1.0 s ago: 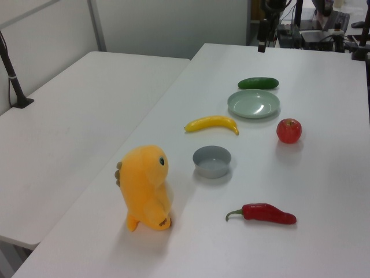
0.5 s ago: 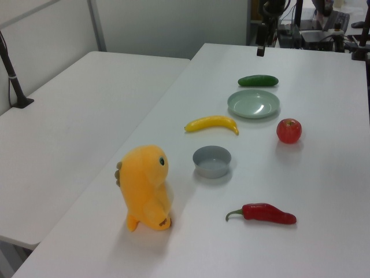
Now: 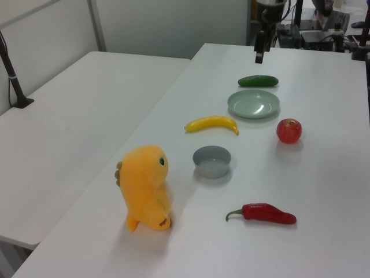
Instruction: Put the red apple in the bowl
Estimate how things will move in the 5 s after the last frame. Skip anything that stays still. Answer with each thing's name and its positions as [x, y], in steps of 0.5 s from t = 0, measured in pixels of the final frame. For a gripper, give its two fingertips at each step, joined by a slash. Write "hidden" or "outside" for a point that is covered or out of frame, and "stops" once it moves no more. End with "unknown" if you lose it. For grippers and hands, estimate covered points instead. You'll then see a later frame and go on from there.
red apple: [289, 131] [289, 131] [289, 131] [289, 131] [289, 131] [288, 130] [278, 123] [254, 114] [229, 129] [215, 146] [210, 154]
gripper: [266, 52]/[259, 63] [281, 76]/[277, 88] [299, 99]/[297, 112] [294, 111]/[292, 125] [295, 117]/[294, 131] [290, 121]/[289, 132] [285, 117]/[284, 128] [259, 105]/[253, 115] [235, 121]/[227, 130] [223, 137]/[214, 146] [225, 139]/[213, 152]

